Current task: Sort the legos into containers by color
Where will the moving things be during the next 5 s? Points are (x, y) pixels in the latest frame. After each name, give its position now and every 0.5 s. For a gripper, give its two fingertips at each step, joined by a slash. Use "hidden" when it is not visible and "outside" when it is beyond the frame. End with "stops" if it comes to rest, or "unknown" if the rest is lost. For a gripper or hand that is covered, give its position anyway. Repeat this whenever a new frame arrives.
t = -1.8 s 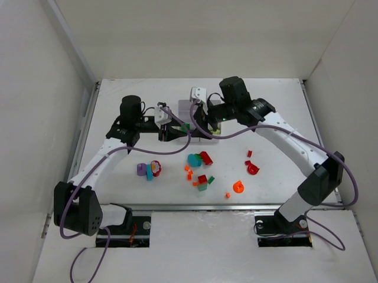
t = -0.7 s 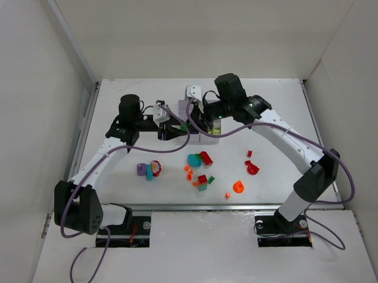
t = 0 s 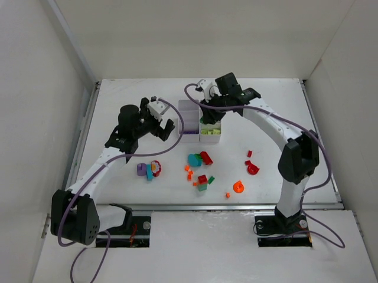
small green brick: (203, 120) (210, 116) (210, 120) hidden hidden hidden hidden hidden hidden hidden hidden
rounded teal brick: (194, 160) (194, 160) (194, 160) (194, 160) (194, 160) (194, 160) (194, 161) (194, 163) (194, 135) (199, 132) (196, 132)
flat green brick: (198, 157) (198, 157) (198, 157) (198, 157) (198, 157) (198, 157) (199, 157) (199, 159) (198, 132) (205, 127) (201, 127)
long red brick: (206, 158) (206, 158) (206, 158) (206, 158) (206, 158) (206, 158) (206, 158) (206, 159) (204, 131) (211, 125) (208, 124)
robot's left gripper: (158, 111)/(175, 126) (155, 115)/(172, 128) (155, 114)/(172, 128) (155, 114)/(172, 127) (153, 118)/(172, 130) (154, 121)/(172, 133) (154, 121)/(172, 133) (159, 124)/(175, 138) (174, 118)/(185, 137) (184, 119)/(187, 142) (192, 117)/(193, 141)
robot's right gripper: (204, 122)/(207, 118) (210, 117)/(214, 114) (206, 118)/(214, 115) (207, 124)/(216, 119) (205, 157)/(214, 150) (203, 162)/(212, 155) (204, 164)/(210, 159) (205, 164)/(209, 160) (204, 137)/(209, 132) (211, 132)/(216, 125) (207, 132)/(210, 124)

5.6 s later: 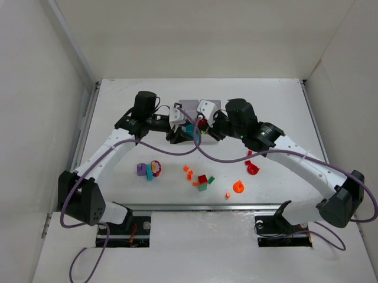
rounded teal brick: (191, 131) (185, 128) (178, 124) (172, 120) stops
flat green brick: (197, 127) (189, 123) (182, 119) (174, 114) (172, 113) (171, 112) (171, 113) stops
long red brick: (203, 124) (204, 117) (206, 110) (207, 103) (206, 112) (206, 117) (206, 117) (206, 117) hidden hidden hidden
robot's left gripper: (194, 127)/(194, 137) (192, 129)/(192, 136) (179, 126)/(182, 131) (169, 117)/(174, 121) (166, 115)/(171, 119) (166, 115)/(171, 119) (167, 117)/(172, 120) stops
robot's right gripper: (203, 130)/(206, 122) (202, 128)/(206, 120) (212, 119)/(216, 113) (211, 109)/(211, 101) (214, 122)/(213, 115) (213, 122)/(213, 115) (214, 121)/(213, 115) (214, 121)/(213, 115) (214, 117)/(214, 110) (214, 90)/(215, 81) (213, 91)/(215, 82)

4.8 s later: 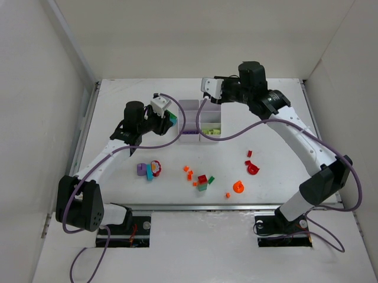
rounded teal brick: (170, 120) (170, 120) (169, 120) (161, 126) (161, 126) (163, 126) (174, 126) hidden hidden hidden hidden
flat green brick: (172, 116) (172, 116) (171, 116) hidden hidden hidden (184, 120) (182, 117) (180, 111) stops
robot's left gripper: (168, 119)/(172, 122) (168, 119)/(173, 122) (166, 119)/(171, 122) (158, 126)/(163, 128) (158, 125)/(163, 127) (158, 125)/(163, 127) (172, 127)/(176, 132) (183, 127)/(184, 134) (179, 117)/(181, 124) (176, 113)/(179, 119) (174, 111)/(178, 117)
robot's right gripper: (214, 91)/(215, 82) (214, 91)/(215, 82) (204, 100)/(205, 92) (194, 117)/(194, 109) (189, 117)/(189, 109) (190, 124)/(189, 106) (194, 116)/(194, 95) (190, 129)/(187, 113) (193, 105)/(198, 96) (174, 112)/(180, 111) (175, 108)/(176, 108)

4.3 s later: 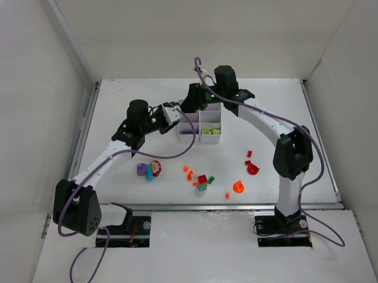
flat green brick: (178, 107) (181, 108) (183, 110) (209, 96) hidden hidden hidden hidden hidden hidden hidden
robot's left gripper: (176, 113)/(179, 119) (175, 110)/(178, 117) (174, 112)/(178, 118) (173, 122)/(176, 127) stops
robot's right gripper: (177, 111)/(182, 109) (174, 108)/(178, 108) (176, 108)/(178, 108) (206, 97)/(209, 96) (210, 115)/(212, 110) (212, 118)/(213, 112) (213, 119)/(214, 114) (214, 120)/(215, 114) (213, 119)/(214, 114) (212, 120)/(214, 113) (208, 122)/(213, 104)

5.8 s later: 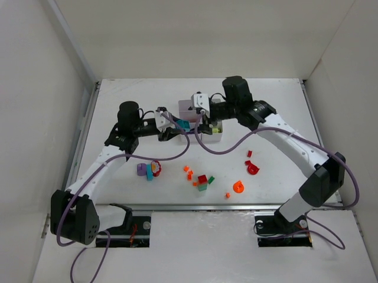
rounded teal brick: (182, 125) (182, 124) (183, 112) (183, 102) hidden hidden hidden hidden hidden hidden hidden
robot's left gripper: (184, 122)/(185, 129) (184, 122)/(186, 129) (173, 107)/(184, 128) (149, 114)/(168, 126) (146, 113)/(165, 124) (146, 113)/(165, 124) (152, 118)/(167, 132) (158, 146)/(160, 165) (169, 141)/(172, 161) (170, 142)/(179, 161) (170, 142)/(181, 161)
robot's right gripper: (189, 130)/(188, 110) (185, 129)/(184, 121) (187, 119)/(187, 112) (190, 106)/(190, 100) (189, 107)/(189, 101) (190, 111)/(190, 97) (193, 99)/(200, 78) (214, 94)/(234, 81) (204, 135)/(221, 124) (197, 178)/(216, 169) (196, 180)/(216, 172)

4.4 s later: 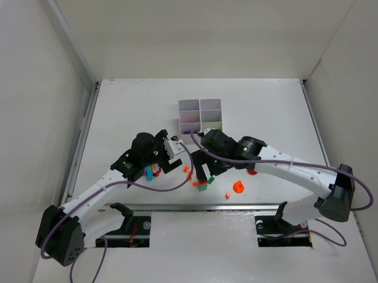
red and pale green brick stack: (203, 183) (203, 183) (203, 183) (203, 183) (203, 183) (203, 183) (202, 183) (203, 153) hidden hidden hidden
robot's left gripper: (169, 141)/(179, 160) (170, 143)/(181, 161) (170, 142)/(181, 161) (171, 143)/(182, 162) (169, 143)/(180, 162) (167, 145)/(179, 163) (166, 146)/(178, 164) (170, 145)/(181, 165) (187, 119)/(197, 142) (194, 125)/(196, 131) (192, 124)/(196, 131)
robot's right gripper: (198, 176)/(216, 168) (196, 180)/(216, 172) (196, 180)/(216, 172) (197, 178)/(215, 171) (196, 182)/(211, 174) (197, 181)/(207, 176) (198, 180)/(205, 177) (201, 164)/(208, 162) (195, 129)/(202, 126) (188, 130)/(194, 127) (190, 127)/(196, 124)

